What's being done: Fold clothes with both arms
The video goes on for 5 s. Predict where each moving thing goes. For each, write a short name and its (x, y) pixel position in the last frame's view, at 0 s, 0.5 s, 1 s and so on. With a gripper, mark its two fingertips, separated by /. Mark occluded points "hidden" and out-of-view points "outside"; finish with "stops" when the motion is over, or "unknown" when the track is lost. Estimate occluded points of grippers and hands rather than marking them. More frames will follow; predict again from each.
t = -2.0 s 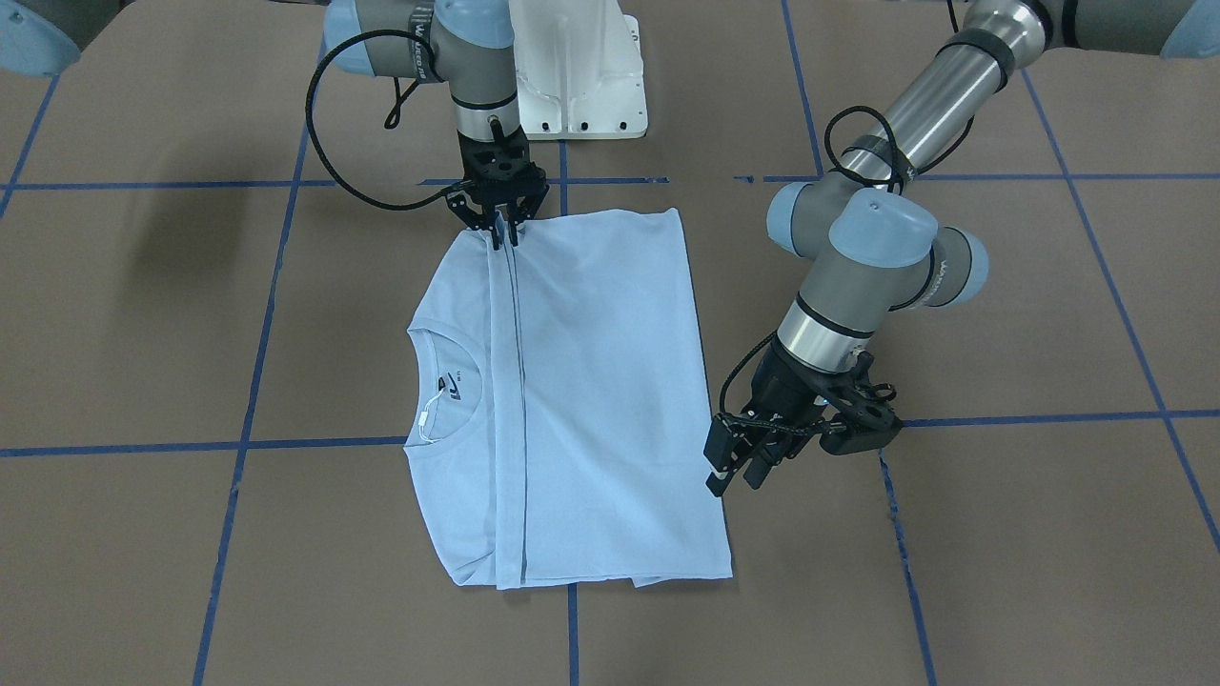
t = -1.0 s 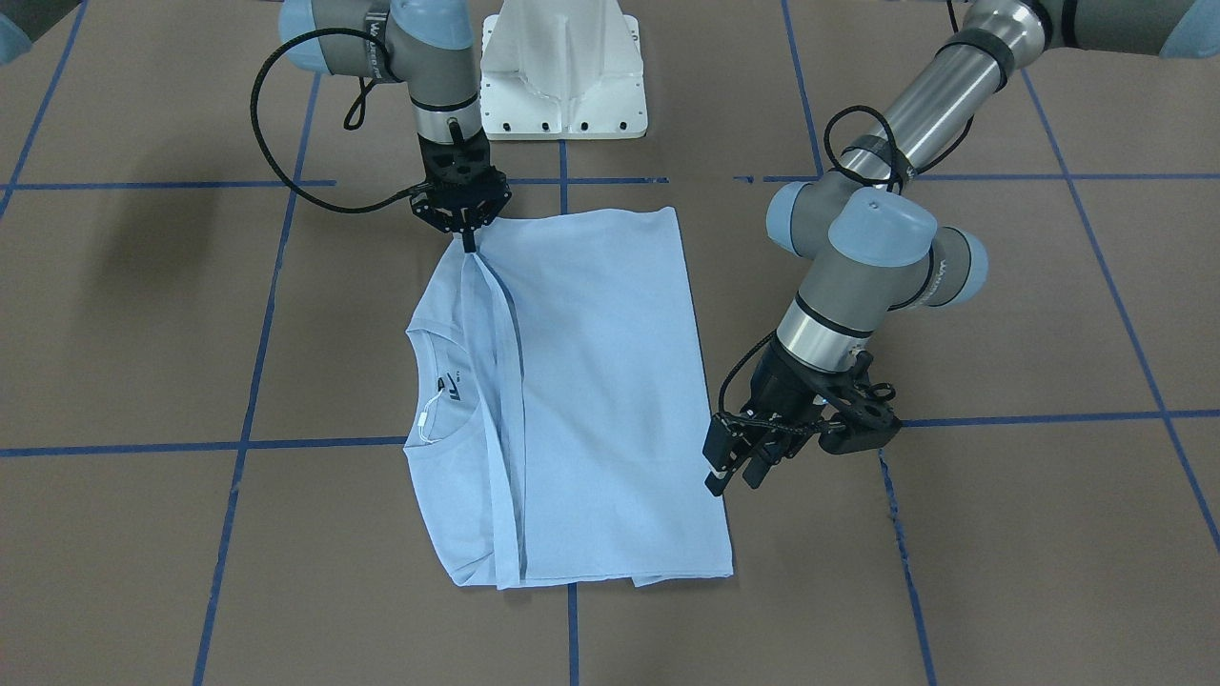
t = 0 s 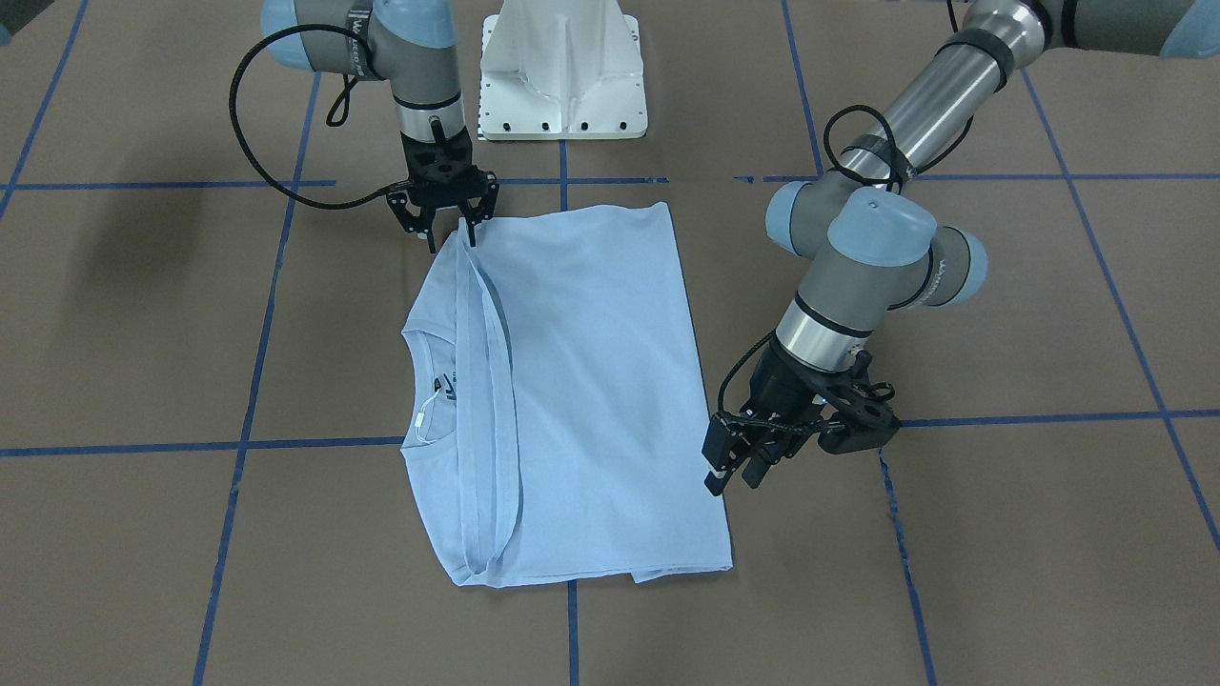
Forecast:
robot's right gripper: (472, 245)/(435, 251) (484, 278)/(451, 283) (493, 295)/(469, 299) (480, 298)/(480, 298) (460, 295)/(459, 295) (465, 292)/(452, 293) (486, 271)/(440, 269) (491, 255)/(448, 241) (481, 253)/(441, 235) (477, 249)/(441, 231) (465, 244)/(455, 239)

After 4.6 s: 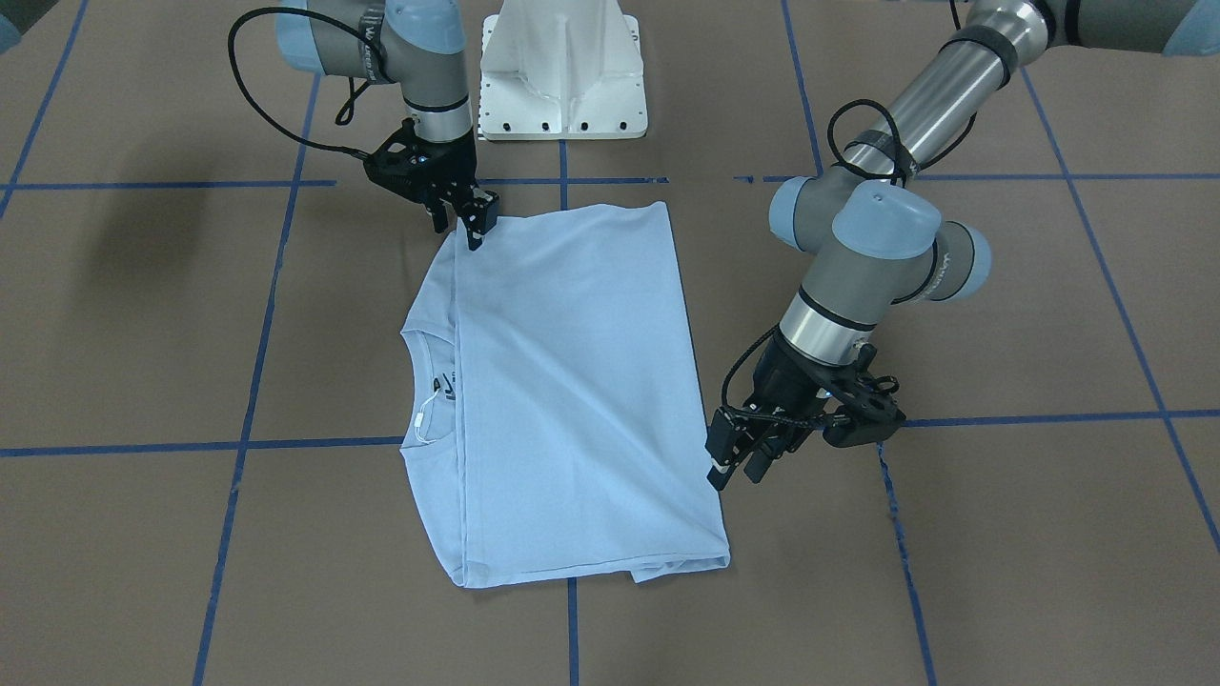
light blue T-shirt: (559, 398) (557, 395) (556, 391) (555, 387) (554, 384) (553, 381) (553, 380) (553, 379) (553, 378) (550, 360) (547, 334)
robot's left gripper: (748, 481)/(713, 487) (748, 481)/(713, 487) (741, 468)/(707, 473) (695, 324)/(668, 326) (679, 242)/(655, 244) (661, 207)/(635, 214) (667, 202)/(641, 212) (676, 204)/(650, 216) (674, 208)/(650, 218) (658, 209)/(657, 210) (649, 180)/(648, 181)
robot's right gripper: (476, 248)/(442, 231) (463, 242)/(458, 239) (468, 229)/(465, 227) (468, 221)/(465, 220) (472, 215)/(468, 214) (475, 207)/(472, 205) (476, 206)/(472, 204) (476, 205)/(473, 204) (478, 203)/(475, 202) (479, 201)/(475, 199) (476, 183)/(473, 181)

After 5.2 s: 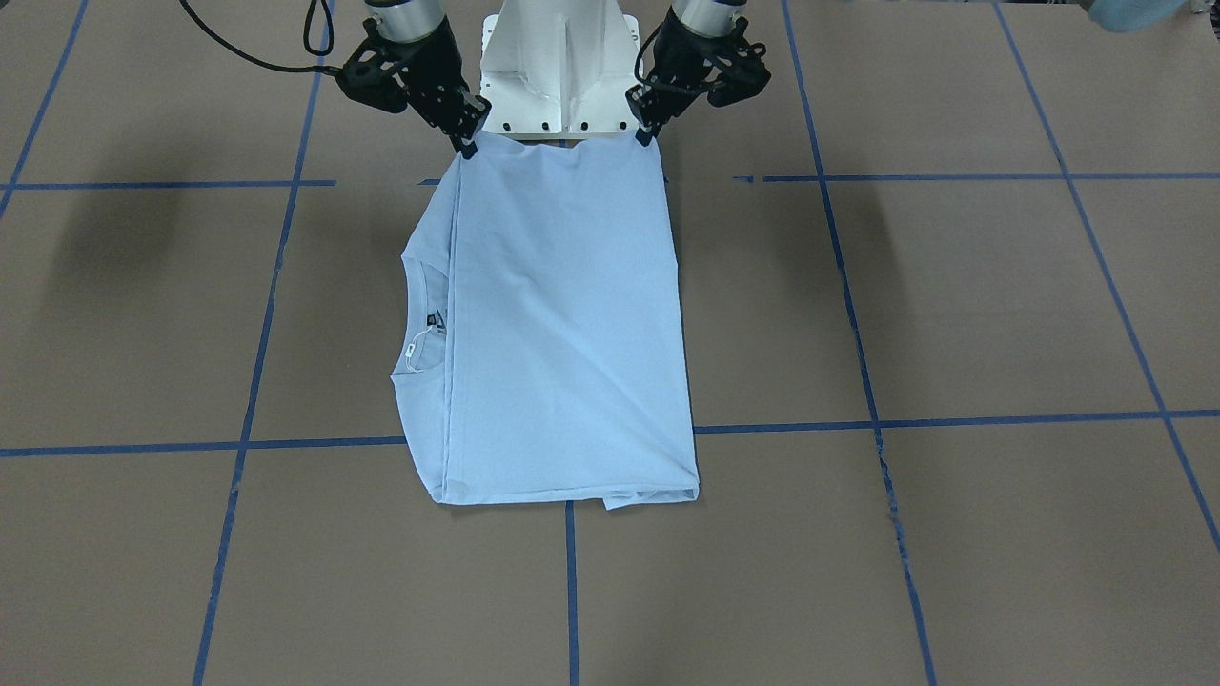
light blue T-shirt: (545, 324) (547, 313) (549, 312) (549, 336) (549, 361) stops
robot's left gripper: (643, 146)/(641, 146) (635, 100)/(633, 100) (653, 196)/(651, 196) (685, 343)/(677, 346) (813, 473)/(765, 487) (816, 457)/(752, 469) (788, 439)/(727, 451) (785, 437)/(725, 450) (776, 433)/(717, 445) stops
robot's right gripper: (471, 158)/(468, 157) (460, 132)/(457, 131) (454, 231)/(450, 229) (463, 363)/(450, 357) (405, 524)/(340, 504) (412, 492)/(344, 474) (467, 423)/(432, 412) (499, 386)/(465, 370) (494, 366)/(452, 340) (490, 364)/(449, 337) (480, 373)/(443, 345)

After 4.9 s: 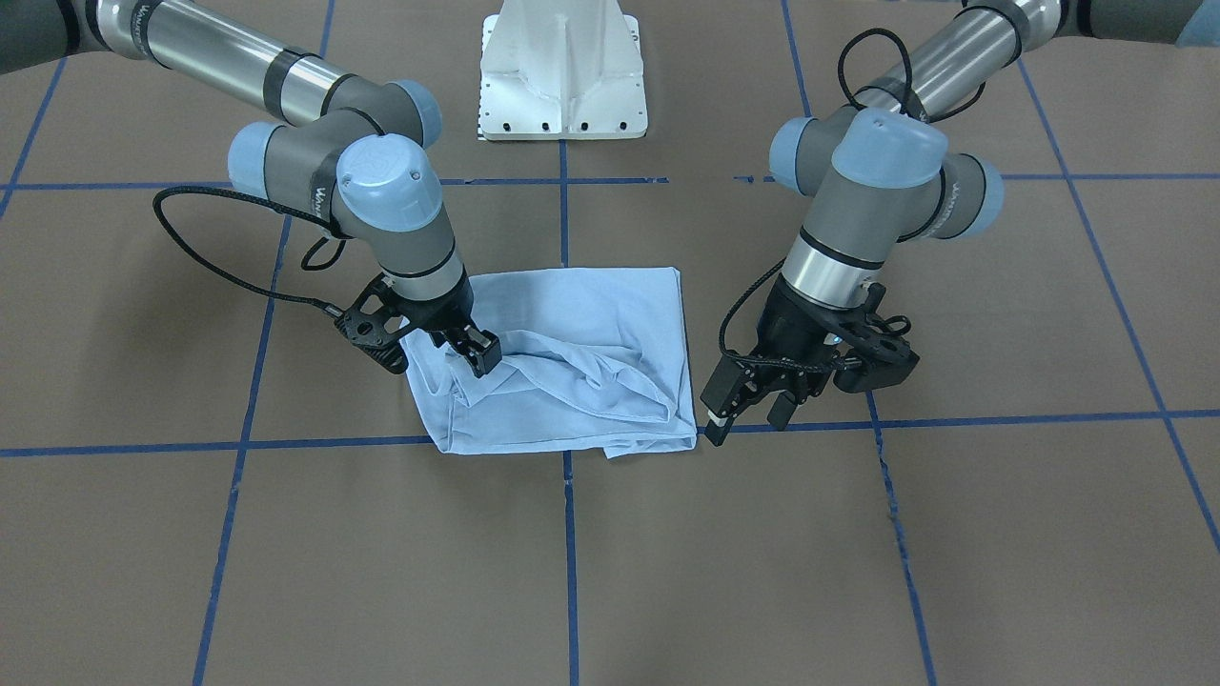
light blue T-shirt: (549, 362) (548, 363) (540, 370) (516, 392) (498, 408) stops
robot's left gripper: (772, 430)/(713, 442) (771, 428)/(712, 440) (772, 428)/(714, 441) (775, 428)/(717, 441) (775, 428)/(717, 440) (773, 425)/(716, 438) (771, 421)/(715, 434) (775, 416)/(719, 428) (774, 414)/(718, 427) (773, 405)/(716, 415) (844, 379)/(781, 376)
robot's right gripper: (482, 372)/(444, 343) (461, 370)/(451, 363) (437, 397)/(434, 395) (424, 445)/(422, 442) (391, 487)/(373, 472) (434, 467)/(387, 432) (489, 392)/(481, 388) (471, 443)/(471, 443) (484, 543)/(484, 543) (429, 546)/(429, 546) (193, 514)/(192, 514)

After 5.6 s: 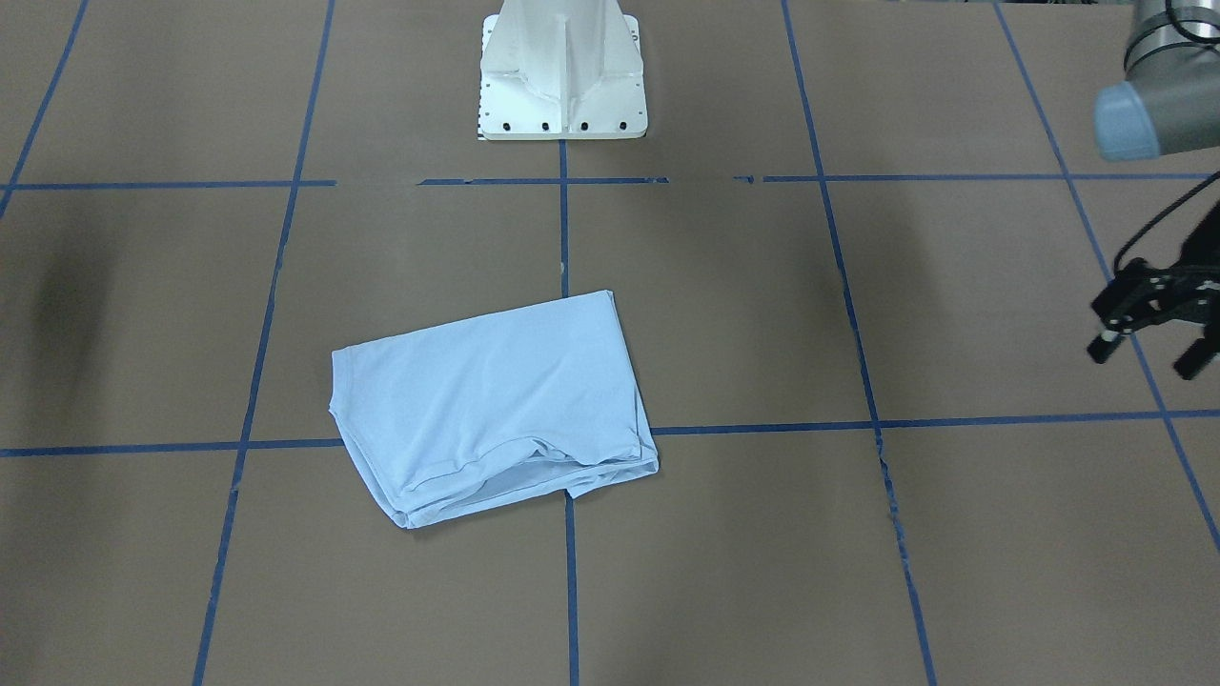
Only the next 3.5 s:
robot's left gripper: (1168, 377)/(1088, 361) outside outside outside outside outside stops

